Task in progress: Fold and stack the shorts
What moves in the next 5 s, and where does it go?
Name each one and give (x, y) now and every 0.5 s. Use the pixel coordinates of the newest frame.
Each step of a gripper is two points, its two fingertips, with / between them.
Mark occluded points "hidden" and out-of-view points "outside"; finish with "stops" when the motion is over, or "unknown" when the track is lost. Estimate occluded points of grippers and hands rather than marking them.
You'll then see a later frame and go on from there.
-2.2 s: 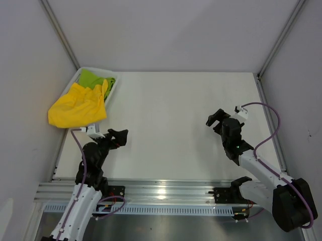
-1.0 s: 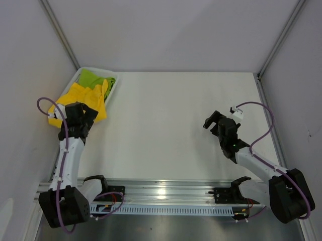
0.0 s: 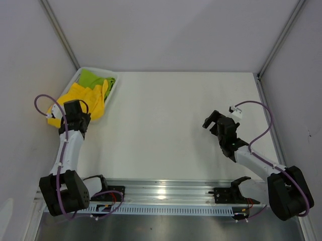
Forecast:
yellow shorts: (78, 105) (88, 99) (96, 109) (102, 115) (102, 118) (102, 120) (101, 120) (153, 127) (193, 140) (195, 139) (195, 138)
robot's left gripper: (85, 118)/(85, 118) (75, 82)/(75, 82) (81, 72)/(81, 72) (88, 82)/(88, 82) (88, 85)/(88, 85) (85, 88)/(85, 88) (84, 88)/(84, 88) (89, 61)/(96, 57) (123, 111)/(134, 105) (150, 137)/(163, 137) (155, 155)/(167, 159)
robot's right gripper: (206, 119)/(220, 127) (202, 120)/(216, 126) (179, 125)/(192, 124) (143, 122)/(150, 115) (125, 137)/(132, 129) (113, 152)/(119, 144) (114, 146)/(114, 146) (162, 87)/(162, 87) (203, 106)/(216, 110) (217, 114)/(231, 120) (223, 132)/(233, 138)

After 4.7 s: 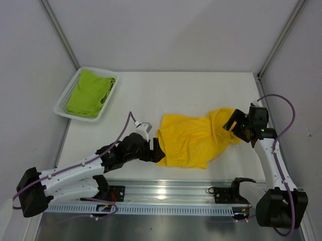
yellow shorts: (195, 138) (195, 138) (195, 138) (196, 138) (192, 136) (174, 133) (172, 133) (173, 134) (173, 134) (175, 133) (176, 132)
robot's left gripper: (151, 151)/(164, 154) (157, 157)/(170, 160) (166, 163)/(177, 167) (172, 161)/(176, 162) (172, 153)/(172, 153) (143, 130)/(143, 130) (142, 135)/(142, 135) (141, 139)/(141, 139) (142, 139)/(142, 139) (141, 144)/(143, 144) (140, 150)/(150, 150)
robot's right gripper: (223, 127)/(236, 134) (219, 133)/(229, 139) (219, 131)/(230, 137) (219, 131)/(230, 137) (219, 131)/(230, 136) (206, 133)/(217, 134) (191, 137)/(200, 135) (194, 137)/(202, 134) (198, 138)/(198, 138) (217, 131)/(217, 131) (218, 131)/(218, 131)

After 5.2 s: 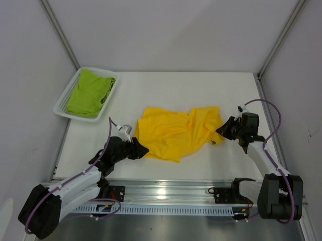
yellow shorts: (177, 132) (176, 132) (147, 124) (144, 110) (149, 97) (150, 126) (159, 136) (171, 116) (172, 111) (173, 113) (174, 114)
robot's left gripper: (143, 149)/(148, 149) (144, 138)/(144, 138) (111, 100)/(111, 100) (102, 84)/(102, 84) (87, 61)/(87, 61) (75, 98)/(75, 98) (104, 63)/(104, 63) (137, 82)/(137, 82) (142, 62)/(142, 62) (146, 61)/(157, 58) (130, 53)/(144, 49)
robot's right gripper: (217, 130)/(217, 130) (219, 127)/(219, 127) (220, 117)/(220, 117) (223, 102)/(223, 102) (241, 75)/(241, 75) (264, 120)/(264, 120) (241, 84)/(241, 84) (228, 95)/(228, 95) (232, 94)/(232, 94) (230, 93)/(237, 100) (229, 91)/(238, 99)

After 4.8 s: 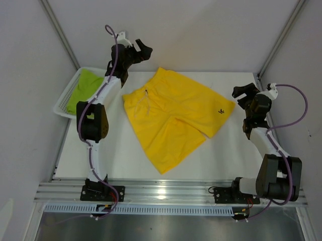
yellow shorts: (174, 114) (174, 114) (174, 114) (174, 114) (174, 114) (175, 116) (176, 116) (178, 117) (178, 118) (179, 124) (169, 131)
robot's left gripper: (139, 53)/(152, 49) (125, 86)/(139, 81) (118, 103)/(131, 97) (120, 105)/(133, 99) (122, 106)/(135, 100) (125, 107)/(136, 101) (125, 113)/(137, 107) (125, 114)/(136, 108) (125, 113)/(134, 107) (130, 111)/(130, 111) (111, 104)/(111, 104)
robot's right gripper: (236, 88)/(245, 97) (192, 114)/(202, 117) (161, 160)/(170, 153) (154, 169)/(161, 162) (159, 167)/(159, 167) (161, 171)/(161, 171) (169, 171)/(169, 171) (172, 173)/(172, 173) (172, 176)/(172, 176) (170, 183)/(170, 183) (151, 192)/(151, 192)

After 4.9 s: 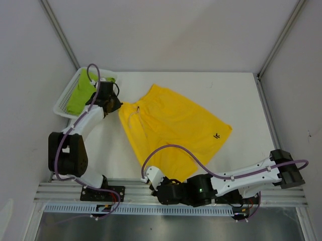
yellow shorts: (171, 131) (163, 133) (156, 136) (152, 135) (156, 126) (160, 125) (163, 123) (167, 121) (170, 122) stops
robot's left gripper: (118, 105)/(118, 105) (95, 104)/(95, 104) (94, 92)/(94, 92) (106, 88)/(106, 88) (120, 79)/(120, 79) (138, 81)/(138, 81) (145, 75)/(147, 72) (142, 72)/(152, 62) (130, 81)/(145, 75) (129, 97)/(144, 92) (133, 101)/(146, 96)
robot's right gripper: (155, 191)/(155, 191) (148, 196)/(148, 196) (159, 158)/(159, 158) (189, 133)/(189, 133) (200, 130)/(200, 130) (202, 136)/(202, 136) (203, 137)/(203, 137) (204, 139)/(204, 139) (210, 126)/(222, 129) (190, 133)/(204, 137) (183, 149)/(196, 157)

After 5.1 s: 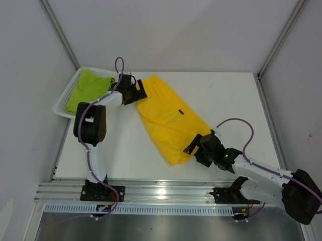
yellow shorts: (171, 122) (173, 121) (176, 122) (181, 126) (182, 127) (182, 127) (180, 128) (170, 129) (167, 134) (165, 140) (164, 144)
robot's left gripper: (133, 102)/(147, 96) (133, 102)/(146, 97) (133, 105)/(146, 99) (135, 108)/(147, 101) (141, 104)/(151, 96) (145, 102)/(148, 96) (145, 97)/(145, 97) (131, 89)/(131, 89) (117, 105)/(117, 105) (113, 123)/(113, 123) (112, 126)/(112, 125)
robot's right gripper: (184, 150)/(196, 159) (182, 143)/(190, 152) (205, 147)/(205, 147) (208, 156)/(208, 156) (208, 158)/(208, 158) (208, 160)/(208, 160) (206, 161)/(206, 161) (200, 161)/(200, 161) (196, 152)/(204, 154) (186, 131)/(195, 133) (166, 159)/(173, 159)

